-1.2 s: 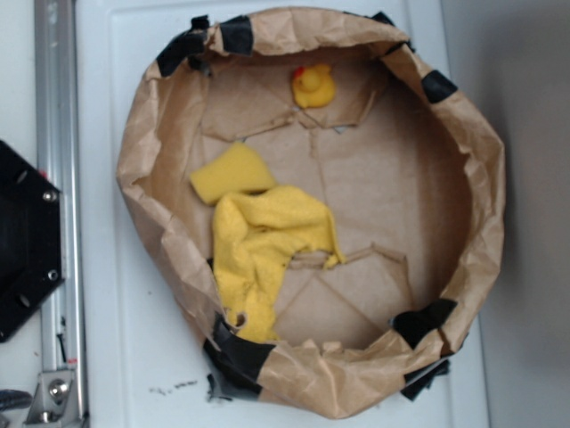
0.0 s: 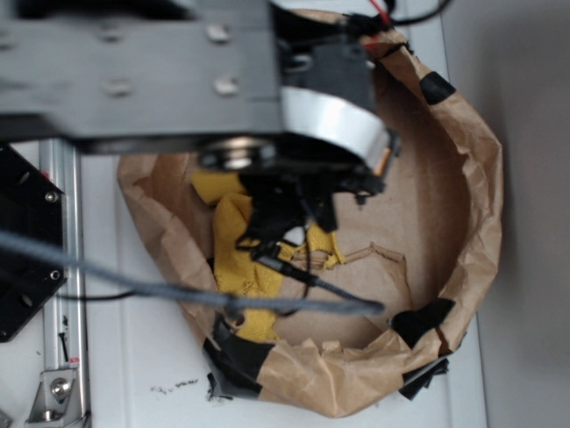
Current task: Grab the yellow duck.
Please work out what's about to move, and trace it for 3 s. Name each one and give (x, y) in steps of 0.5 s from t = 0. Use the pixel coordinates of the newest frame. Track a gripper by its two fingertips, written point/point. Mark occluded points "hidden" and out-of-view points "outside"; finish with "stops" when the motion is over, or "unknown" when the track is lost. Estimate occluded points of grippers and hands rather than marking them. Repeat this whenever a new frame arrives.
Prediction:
yellow cloth: (262, 250) (262, 246) (264, 242) (265, 240) (265, 240) (267, 235) (259, 237)
brown paper bag: (312, 210) (311, 208) (309, 206) (308, 202) (306, 199) (308, 198) (310, 203)
black robot gripper: (289, 200)/(326, 225) (293, 162)/(330, 187) (293, 133)/(332, 156) (288, 116)/(329, 134) (279, 102)/(321, 118) (285, 97)/(328, 112) (307, 104)/(346, 128)

